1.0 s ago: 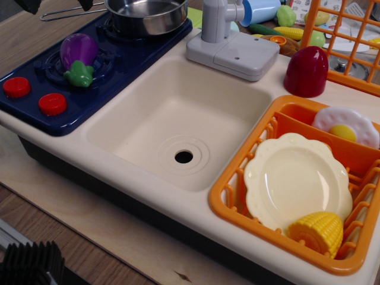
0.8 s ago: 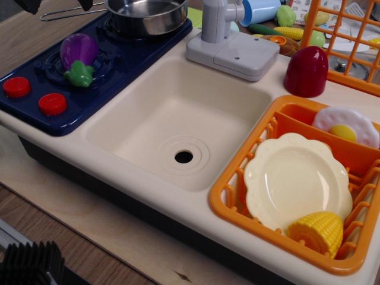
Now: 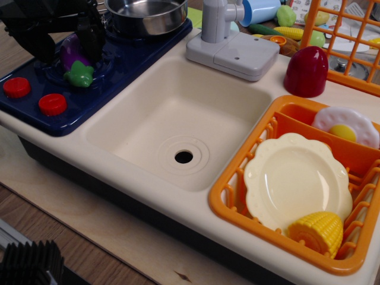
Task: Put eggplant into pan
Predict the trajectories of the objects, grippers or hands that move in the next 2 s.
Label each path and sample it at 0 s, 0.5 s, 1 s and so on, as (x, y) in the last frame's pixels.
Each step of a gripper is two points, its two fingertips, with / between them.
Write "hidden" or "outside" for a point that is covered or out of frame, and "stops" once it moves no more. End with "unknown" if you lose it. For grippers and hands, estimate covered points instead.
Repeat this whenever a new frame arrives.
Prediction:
purple toy eggplant: (78, 58) (76, 54) (82, 37) (81, 1) (88, 1)
black robot gripper: (50, 63)/(95, 61) (58, 61)/(94, 59) (61, 43)/(103, 45) (58, 2)/(103, 6) outside

